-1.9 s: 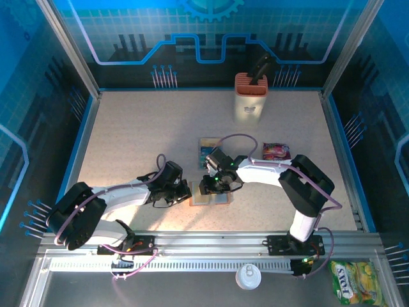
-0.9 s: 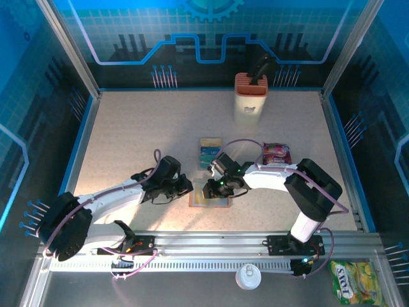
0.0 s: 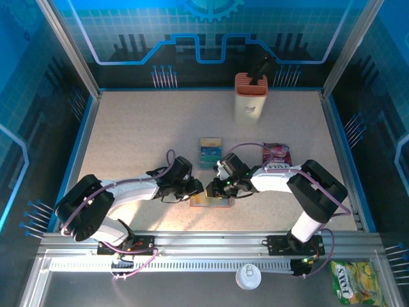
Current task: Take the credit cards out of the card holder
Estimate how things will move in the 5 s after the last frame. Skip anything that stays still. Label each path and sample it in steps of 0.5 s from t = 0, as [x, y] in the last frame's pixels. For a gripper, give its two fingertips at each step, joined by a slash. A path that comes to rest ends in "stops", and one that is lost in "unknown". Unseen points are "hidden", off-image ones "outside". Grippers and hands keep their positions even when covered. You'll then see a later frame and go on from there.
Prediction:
robot's left gripper: [197, 194]/[202, 191] [201, 192]/[204, 190] [204, 190]/[208, 188] [214, 192]/[221, 188] [215, 192]/[224, 188] [212, 189]/[222, 184] [215, 187]/[226, 182] [217, 188]/[228, 183] [201, 186]/[209, 183] [193, 196]/[198, 194] [193, 196]/[197, 194]
robot's right gripper: [207, 195]/[212, 196] [207, 195]/[211, 196] [211, 190]/[215, 191] [223, 181]/[228, 182] [225, 183]/[230, 184] [225, 183]/[230, 184] [228, 182]/[233, 183] [230, 179]/[236, 180] [221, 186]/[225, 186] [206, 193]/[210, 194] [212, 198]/[216, 198]

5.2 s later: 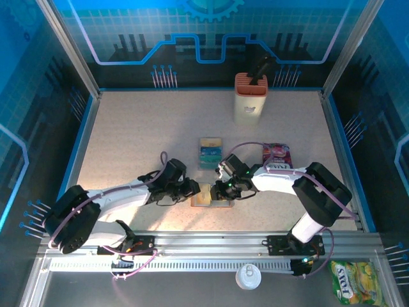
robot's right gripper: [212, 198]/[217, 198] [212, 197]/[216, 197] [208, 194]/[212, 194] [207, 194]/[211, 195] [207, 195]/[210, 196] [211, 195]/[215, 196] [211, 193]/[215, 194] [209, 192]/[213, 193] [208, 191]/[212, 192] [206, 192]/[210, 193] [204, 193]/[207, 194]

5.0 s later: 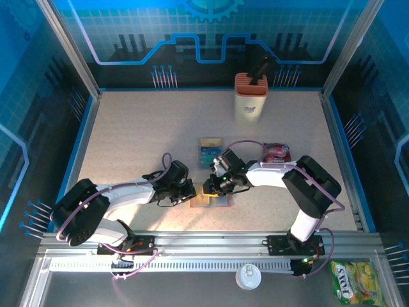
gold credit card: [202, 194] [203, 194] [205, 194] [205, 194] [205, 194] [205, 194] [205, 194] [204, 194] [204, 194] [210, 193] [215, 191]
robot's right gripper: [204, 193]/[207, 194] [204, 194]/[207, 195] [204, 193]/[208, 194] [207, 190]/[211, 191] [208, 191]/[213, 192] [209, 195]/[214, 195] [209, 195]/[212, 195] [209, 195]/[211, 195] [210, 195]/[211, 196] [217, 192]/[217, 193] [219, 191]/[220, 191]

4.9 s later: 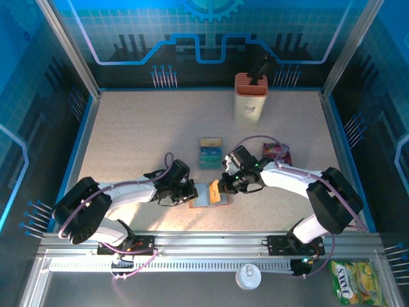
gold credit card: [215, 191] [215, 191] [215, 183] [217, 162] [217, 152] [214, 141] [211, 138] [211, 140] stops
robot's left gripper: [196, 196]/[196, 196] [199, 195]/[199, 195] [197, 194]/[197, 194] [196, 193]/[196, 193] [192, 196]/[192, 196] [191, 195]/[191, 195] [189, 192]/[190, 192] [189, 192]/[190, 191] [174, 186]/[185, 182] [154, 177]/[175, 171] [135, 160]/[158, 157]
robot's right gripper: [219, 191]/[220, 191] [219, 191]/[219, 191] [218, 182]/[218, 182] [220, 163]/[220, 163] [220, 153]/[220, 153] [218, 137]/[218, 137] [216, 138]/[216, 138] [218, 138]/[218, 135] [226, 137]/[231, 128] [244, 159]/[260, 143] [263, 156]/[284, 150]

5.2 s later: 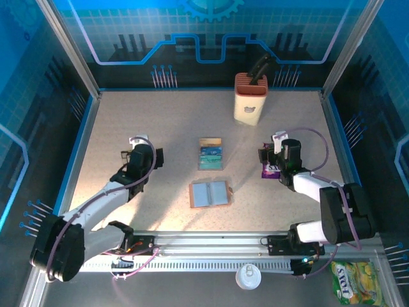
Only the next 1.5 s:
robot's left gripper: [132, 152]/[156, 150] [125, 148]/[148, 146] [128, 147]/[150, 145] [131, 142]/[152, 141]

